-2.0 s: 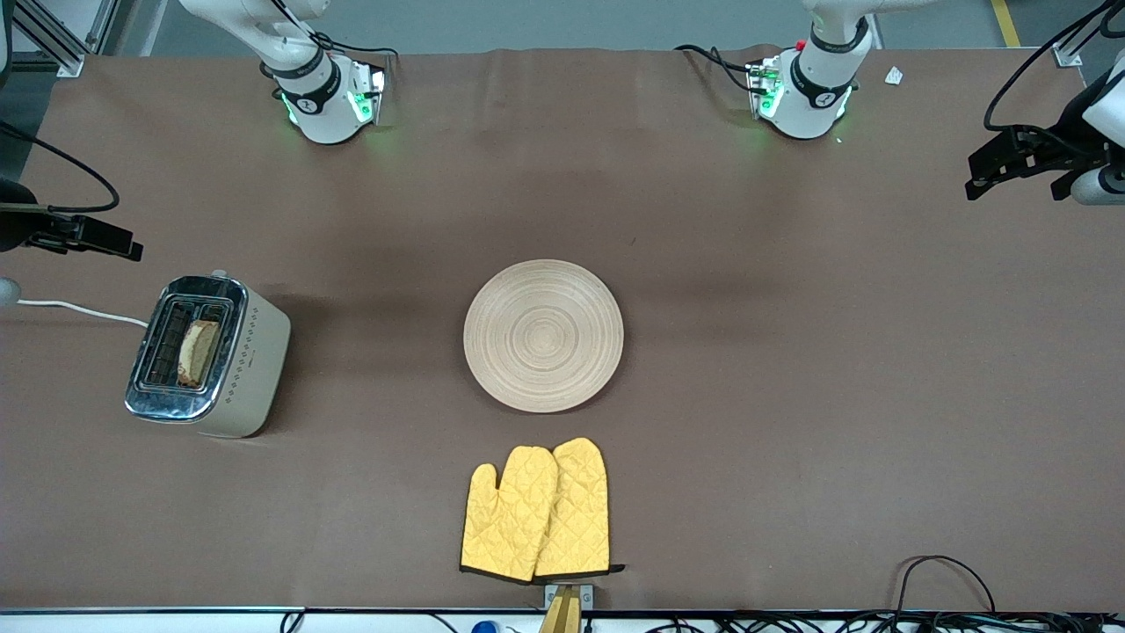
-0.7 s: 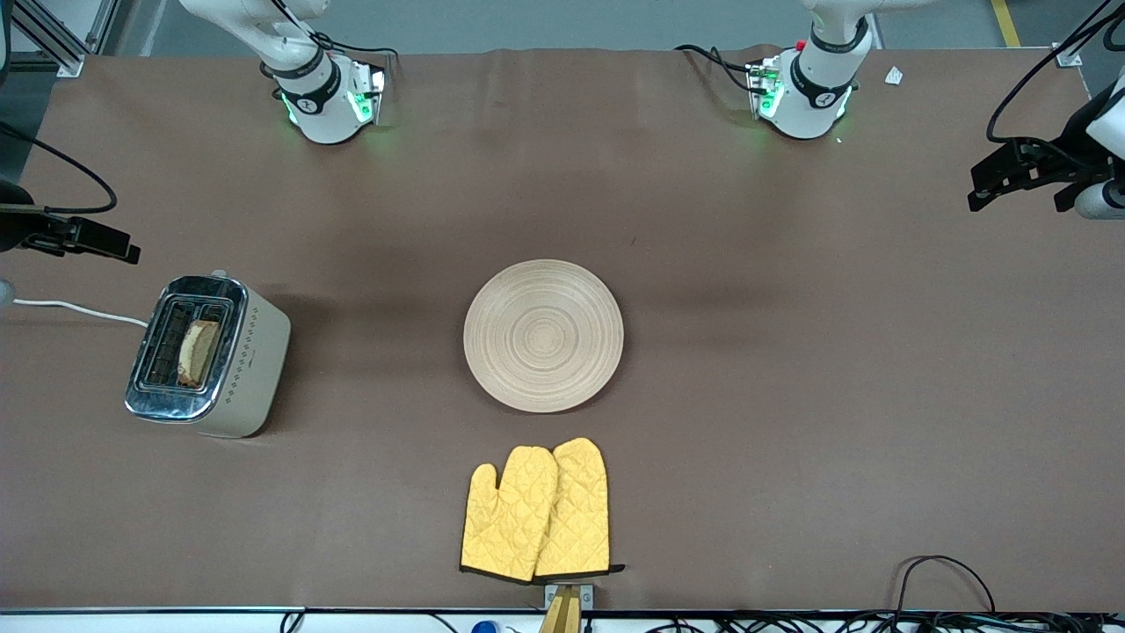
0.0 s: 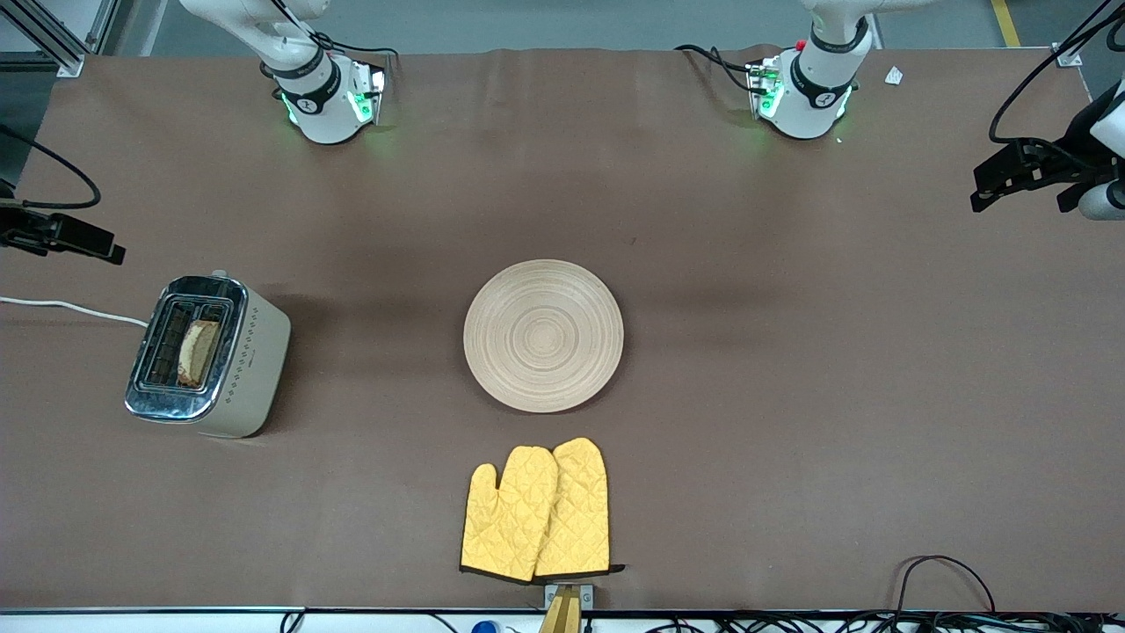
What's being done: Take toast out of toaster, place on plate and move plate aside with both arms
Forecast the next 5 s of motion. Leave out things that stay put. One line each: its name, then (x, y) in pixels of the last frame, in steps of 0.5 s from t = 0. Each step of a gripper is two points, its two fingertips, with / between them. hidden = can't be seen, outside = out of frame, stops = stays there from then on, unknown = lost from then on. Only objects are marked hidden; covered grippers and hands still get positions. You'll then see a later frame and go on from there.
slice of toast: (202, 352) (202, 352) (202, 352) (202, 352) (202, 352) (202, 352) (199, 352) (182, 352) (293, 340) (440, 326) (490, 330)
robot's right gripper: (51, 249)/(120, 257) (39, 248)/(108, 257) (40, 249)/(109, 257) (62, 268)/(129, 277) (129, 329)/(186, 337) (171, 344)/(221, 351) (194, 350)/(208, 352) (173, 349)/(179, 350) (200, 308)/(207, 308) (432, 313)/(437, 314) (544, 325)/(546, 327)

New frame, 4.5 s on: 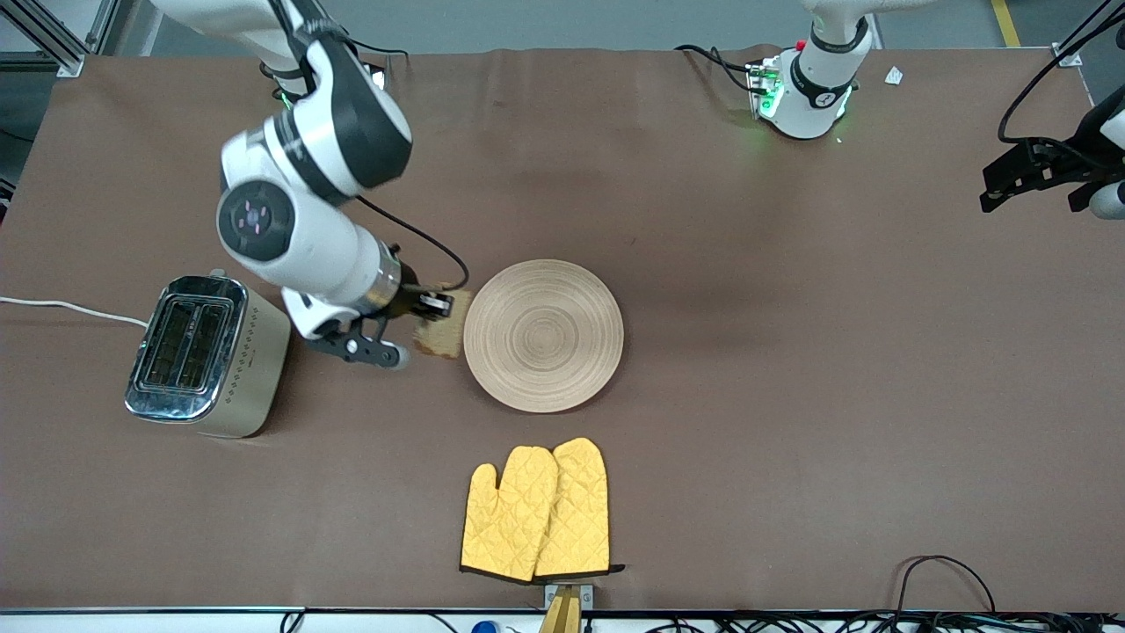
slice of toast: (443, 325) (491, 331) (538, 336) (546, 339) (531, 342) (524, 341) stops
robot's left gripper: (987, 205)/(1068, 204) (983, 207)/(1063, 207) (978, 209)/(1057, 208) (975, 208)/(1053, 208) (974, 208)/(1052, 208) (974, 208)/(1052, 208) (970, 212)/(1047, 212) (910, 227)/(974, 234) (829, 295)/(873, 305) (781, 345)/(813, 358) (746, 353)/(768, 371)
robot's right gripper: (436, 314)/(440, 315) (546, 324)/(548, 326) (548, 326)/(550, 327) (533, 338)/(536, 338) (502, 335)/(516, 335) (489, 330)/(515, 333) (455, 328)/(478, 333) (352, 337)/(386, 334) (158, 322)/(217, 313) (48, 300)/(124, 294) outside/(78, 242)

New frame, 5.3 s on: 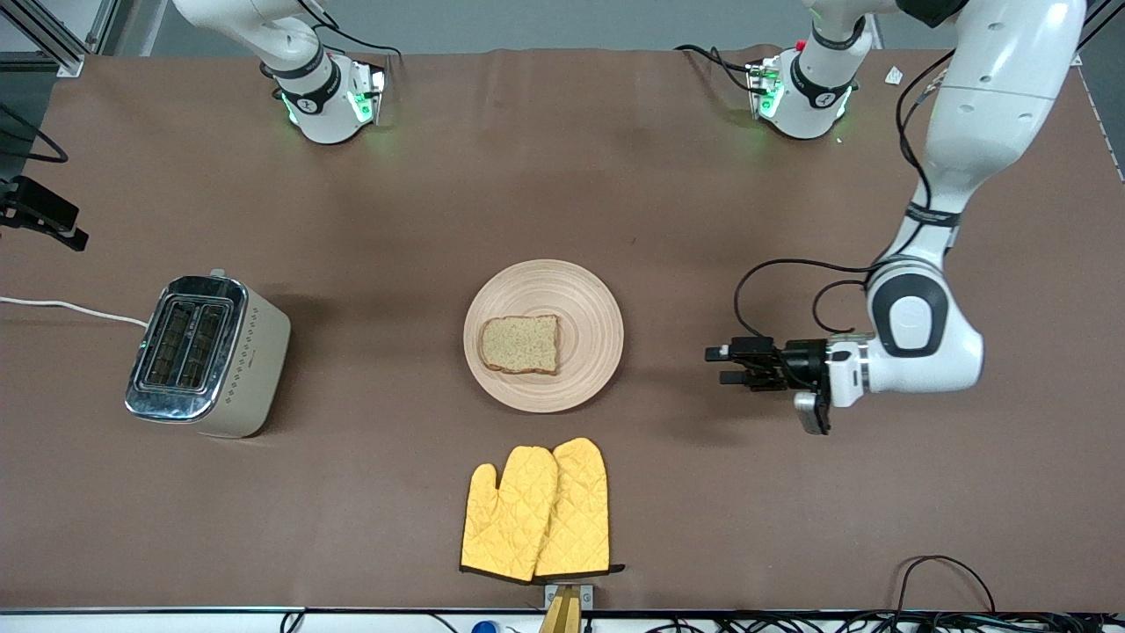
slice of toast: (520, 345) (520, 345) (520, 345) (520, 345) (520, 345) (520, 345) (520, 345) (524, 350) (528, 358) (565, 378) (670, 399)
round wooden plate: (543, 336) (543, 336) (543, 336) (543, 336) (543, 336) (543, 336) (543, 336) (547, 341) (551, 348) (588, 367) (693, 387)
robot's left gripper: (709, 356)/(723, 377) (652, 345)/(660, 365) (624, 340)/(631, 355) (620, 338)/(627, 349) (610, 339)/(617, 346) (608, 340)/(614, 346) (608, 341)/(611, 344) (609, 343)/(611, 345) (611, 347)/(613, 348) (647, 364)/(649, 365) (766, 385)/(768, 386)
robot's right gripper: outside/(80, 244) (6, 243)/(87, 243) (16, 238)/(96, 238) stops

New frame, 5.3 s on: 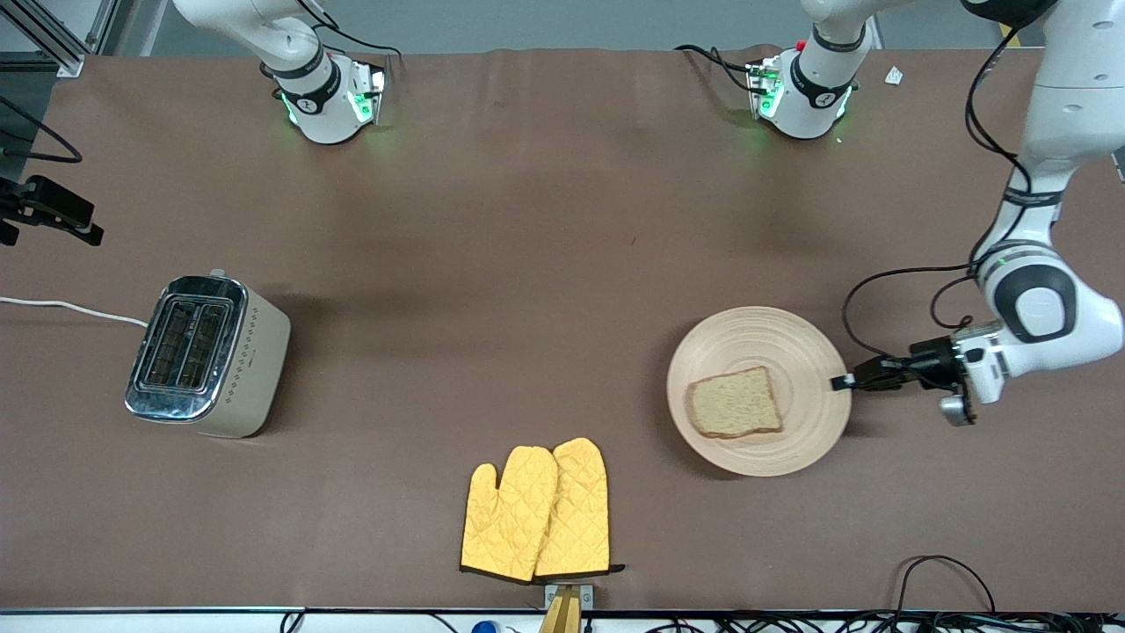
slice of toast: (735, 403) (780, 390) (822, 378) stops
round wooden plate: (759, 390) (803, 378) (843, 366) stops
robot's left gripper: (836, 386)/(838, 387) (903, 377)/(904, 378) (914, 361)/(915, 362) (904, 355)/(907, 362) (954, 366)/(964, 379) (1004, 372)/(1026, 387) (1028, 353)/(1055, 355) (960, 341)/(1000, 330) (895, 306)/(956, 293) (923, 251)/(993, 242) (927, 219)/(1001, 220)

